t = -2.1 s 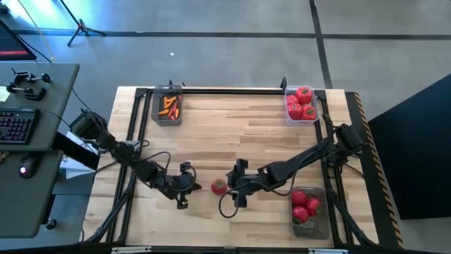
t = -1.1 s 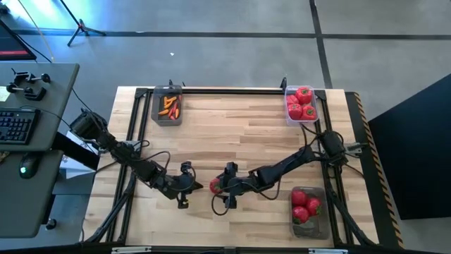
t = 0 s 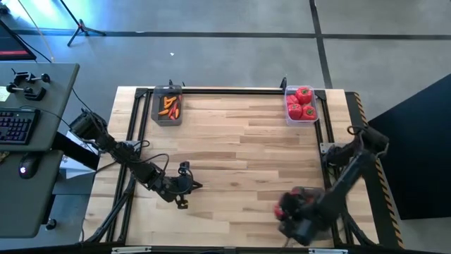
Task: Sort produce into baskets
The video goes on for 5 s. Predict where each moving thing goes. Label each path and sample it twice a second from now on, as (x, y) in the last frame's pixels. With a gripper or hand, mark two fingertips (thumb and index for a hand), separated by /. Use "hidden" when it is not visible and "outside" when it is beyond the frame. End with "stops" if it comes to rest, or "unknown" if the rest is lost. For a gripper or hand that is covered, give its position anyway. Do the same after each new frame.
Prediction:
red strawberry: (282, 210) (301, 215) (309, 220) (316, 224) (322, 227) stops
grey basket of strawberries: (309, 212) (317, 212) stops
robot's left gripper: (202, 186)/(202, 186) (203, 186)/(203, 186) (202, 186)/(202, 186) (202, 186)/(202, 186) (202, 186)/(202, 186) (202, 187)/(202, 187) (208, 177)/(208, 177) (209, 166)/(209, 166) (210, 155)/(210, 155) (207, 149)/(207, 149) (188, 144)/(188, 144)
robot's right gripper: (275, 216)/(280, 205) (296, 221)/(303, 212) (308, 219)/(316, 210) (308, 220)/(319, 208) (307, 219)/(317, 208) (293, 197)/(294, 196) (263, 171)/(263, 171) (255, 151)/(255, 151) (266, 141)/(266, 141) (273, 137)/(273, 137) (280, 135)/(280, 135)

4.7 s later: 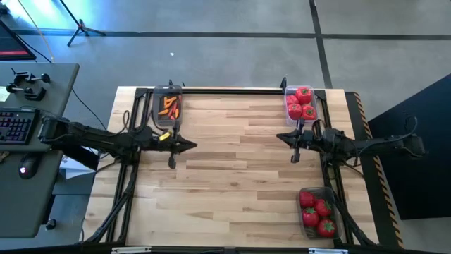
human hand: outside outside outside outside outside outside outside (10, 211)/(3, 200) (27, 191)/(17, 175) (40, 172)/(29, 155) (41, 167)/(32, 152)
robot's left gripper: (198, 145)/(198, 145) (183, 142)/(183, 142) (178, 138)/(178, 138) stops
robot's right gripper: (276, 135)/(276, 135) (283, 134)/(283, 134) (286, 131)/(286, 131) (286, 126)/(286, 126) stops

